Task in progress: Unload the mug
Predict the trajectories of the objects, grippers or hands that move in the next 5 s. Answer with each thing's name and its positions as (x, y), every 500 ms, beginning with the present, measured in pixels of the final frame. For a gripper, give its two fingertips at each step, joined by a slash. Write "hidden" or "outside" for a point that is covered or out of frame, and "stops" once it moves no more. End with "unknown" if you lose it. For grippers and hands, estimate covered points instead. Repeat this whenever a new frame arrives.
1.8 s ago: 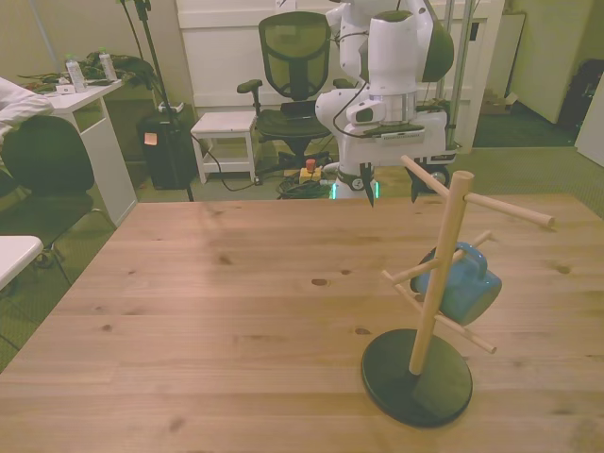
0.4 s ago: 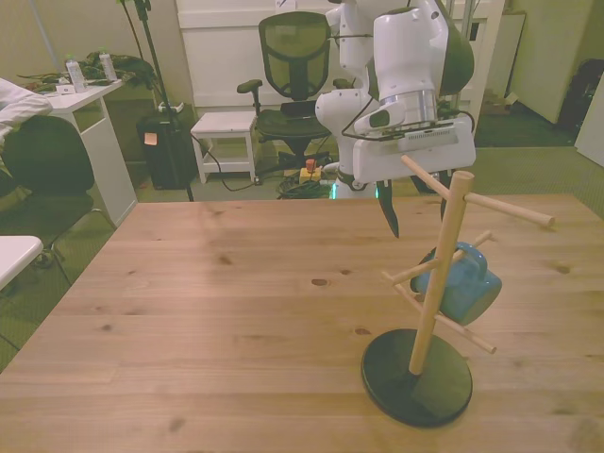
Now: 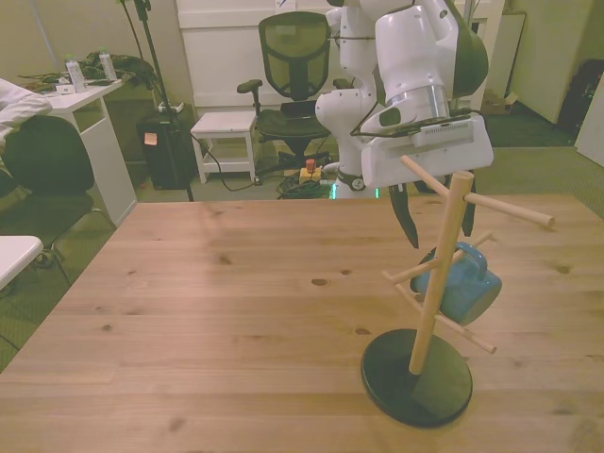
blue mug: (457, 283) (457, 283) (457, 283) (453, 276) (445, 276) (449, 278) (455, 279) (459, 279) (459, 275) (459, 270) (467, 263)
gripper: (417, 242)/(465, 231) (427, 252)/(477, 240) (439, 267)/(489, 253) (481, 278)/(523, 258) (466, 276)/(511, 258) (466, 280)/(509, 261) (469, 278)/(504, 263) (480, 274)/(494, 268) (485, 272)/(486, 272) (487, 265)/(487, 265) (487, 257)/(487, 257)

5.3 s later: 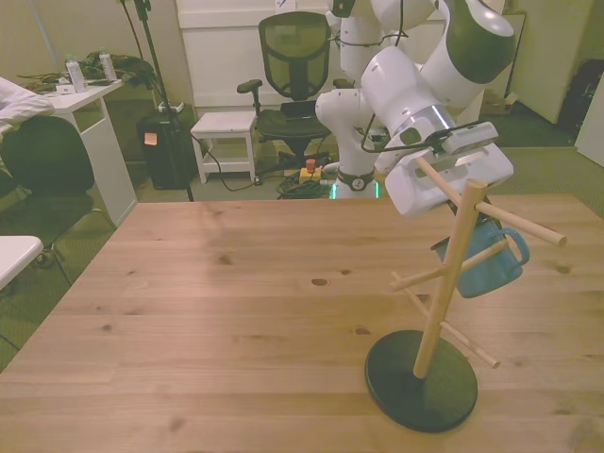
blue mug: (480, 259) (503, 260) (500, 253) (454, 244) (408, 239) (393, 233) (381, 252) (379, 259) stops
gripper: (501, 253)/(501, 253) (516, 253)/(516, 253) (520, 248)/(520, 248) (467, 241)/(467, 241) (422, 233)/(422, 233) (409, 228)/(409, 228) (399, 251)/(399, 251) (397, 260)/(397, 260) (397, 259)/(399, 258) (389, 260)/(407, 254) (384, 261)/(416, 251)

